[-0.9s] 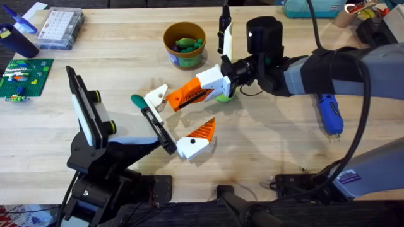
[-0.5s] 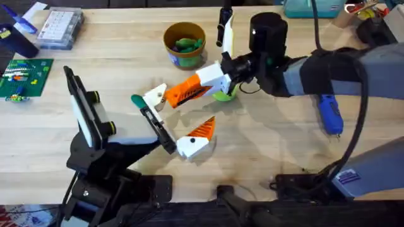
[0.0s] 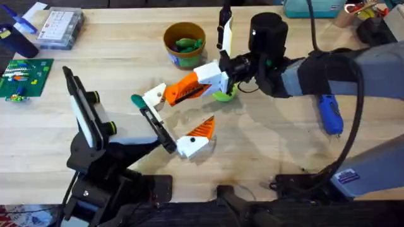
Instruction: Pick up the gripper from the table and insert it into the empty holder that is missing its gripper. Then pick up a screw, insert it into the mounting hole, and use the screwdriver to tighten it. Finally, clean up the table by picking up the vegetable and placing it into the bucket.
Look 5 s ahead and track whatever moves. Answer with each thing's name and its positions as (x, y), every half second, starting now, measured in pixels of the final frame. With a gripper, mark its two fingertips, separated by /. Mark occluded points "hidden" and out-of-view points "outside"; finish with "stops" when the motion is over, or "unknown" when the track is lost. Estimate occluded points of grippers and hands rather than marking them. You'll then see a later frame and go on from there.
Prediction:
orange ribbed gripper finger: (186, 93) (179, 92) (176, 93) (173, 94) (172, 96) (172, 98) (173, 100) (176, 97) (179, 95) (181, 93) (182, 92)
robot's right gripper: (181, 90)/(181, 90) (172, 91)/(172, 91) (164, 91)/(164, 91) (163, 94)/(163, 94) (162, 93)/(163, 95) (160, 97)/(162, 103) (153, 103)/(157, 109) (156, 95)/(161, 103) (157, 94)/(161, 103) (162, 85)/(167, 97) (175, 80)/(178, 94)

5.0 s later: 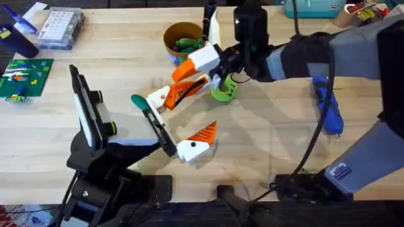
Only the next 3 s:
orange ribbed gripper finger: (182, 92) (182, 92) (179, 91) (176, 91) (171, 90) (164, 87) (165, 89)
robot's left gripper: (194, 95)/(216, 123) (194, 95)/(216, 123) (194, 94)/(216, 123) (193, 93)/(215, 121) (186, 88)/(211, 113) (177, 83)/(204, 104) (180, 84)/(206, 106)
robot's right gripper: (175, 80)/(178, 94) (180, 79)/(181, 87) (182, 85)/(182, 86) (177, 89)/(177, 89) (169, 81)/(169, 81) (159, 82)/(159, 82) (154, 81)/(156, 84)

